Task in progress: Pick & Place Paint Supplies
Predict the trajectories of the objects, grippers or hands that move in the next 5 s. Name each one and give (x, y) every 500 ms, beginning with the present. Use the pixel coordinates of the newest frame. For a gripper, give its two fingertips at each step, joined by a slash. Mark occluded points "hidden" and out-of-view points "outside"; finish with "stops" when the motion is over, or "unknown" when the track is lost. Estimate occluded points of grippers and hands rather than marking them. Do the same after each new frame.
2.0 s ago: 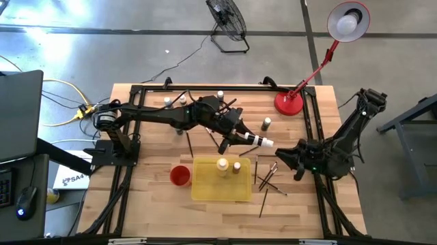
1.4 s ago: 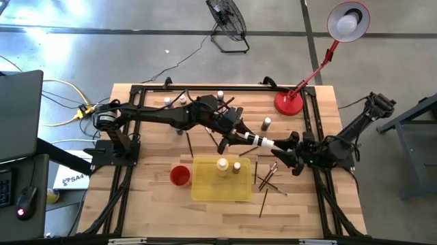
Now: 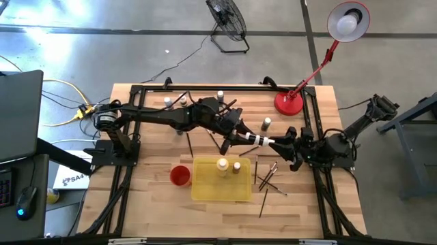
dark blue paint bottle with white cap: (259, 140) (259, 139) (260, 139) (260, 140) (258, 142) (249, 157) (243, 179) (243, 180) (241, 177) (242, 175) hidden
robot's left gripper: (256, 134)/(254, 141) (257, 133)/(255, 140) (256, 134)/(254, 140) (254, 134)/(250, 145) (236, 121)/(230, 133) (215, 105)/(211, 118) (210, 104)/(205, 117) (207, 101)/(203, 114) stops
robot's right gripper: (269, 145)/(269, 140) (269, 144)/(269, 140) (269, 143)/(269, 139) (271, 143)/(270, 139) (268, 145)/(268, 142) (258, 158)/(258, 154) (250, 178)/(251, 175) (245, 183)/(246, 179) (242, 178)/(244, 174) (244, 176)/(246, 171) (242, 180)/(244, 175)

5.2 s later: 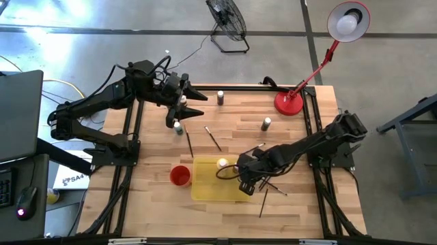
robot's left gripper: (208, 99)/(204, 113) (208, 99)/(204, 113) (208, 99)/(204, 113) (207, 101)/(204, 114) (207, 101)/(204, 114) (207, 101)/(204, 114) (207, 98)/(205, 111) (208, 99)/(207, 109) (210, 95)/(209, 107) (178, 93)/(177, 106) (180, 97)/(180, 109)
robot's right gripper: (243, 179)/(245, 174) (243, 180)/(245, 175) (243, 180)/(245, 175) (242, 182)/(245, 174) (242, 180)/(245, 172) (245, 174)/(247, 166) (239, 149)/(239, 141) (235, 137)/(235, 129) (235, 135)/(235, 126) (243, 139)/(244, 131) (261, 148)/(265, 140)

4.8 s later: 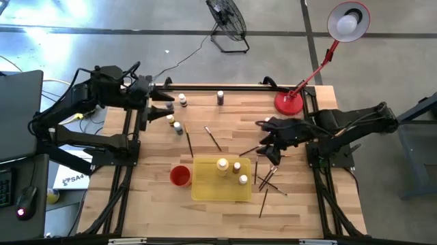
robot's left gripper: (175, 100)/(175, 112) (189, 94)/(190, 106) (194, 93)/(195, 104) (192, 81)/(195, 93) stops
robot's right gripper: (257, 152)/(260, 144) (260, 141)/(265, 133) (261, 142)/(264, 133) (258, 118)/(266, 115) (264, 118)/(273, 116) (263, 119)/(271, 117) (263, 121)/(271, 120) stops

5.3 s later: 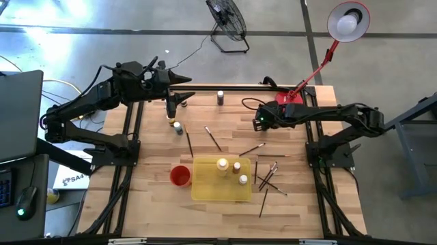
dark green paint bottle with white cap: (266, 124) (265, 124) (265, 124) (259, 125) (258, 142) (247, 162) (237, 178) (233, 190) (231, 196) (235, 184) (232, 184)
robot's right gripper: (265, 122)/(269, 121) (264, 123)/(269, 122) (266, 120)/(270, 119) (263, 122)/(266, 120) (262, 139)/(264, 136) (256, 158)/(257, 154) (243, 172)/(244, 169) (240, 185)/(240, 182) (237, 196)/(237, 192) (236, 183)/(239, 179) (232, 181)/(234, 177)

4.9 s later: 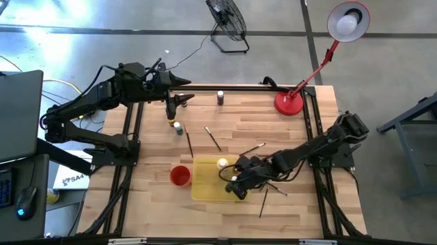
robot's right gripper: (233, 183)/(235, 179) (232, 176)/(235, 172) (236, 177)/(239, 173) (233, 181)/(236, 176) (232, 181)/(235, 175) (234, 186)/(236, 180) (237, 191)/(239, 182) (245, 183)/(246, 176) (259, 162)/(261, 156) (256, 154)/(259, 148) (265, 159)/(266, 153)

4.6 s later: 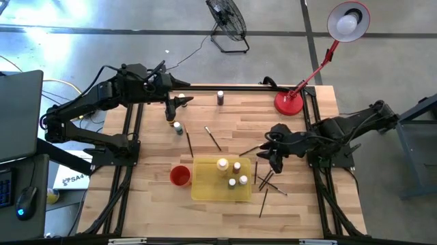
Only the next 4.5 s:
robot's right gripper: (257, 154)/(260, 149) (266, 159)/(268, 153) (267, 159)/(268, 152) (267, 146)/(269, 139) (265, 142)/(267, 136) (266, 146)/(266, 140) (266, 148)/(266, 142) (264, 146)/(262, 141) (263, 147)/(261, 143) (263, 146)/(263, 145)

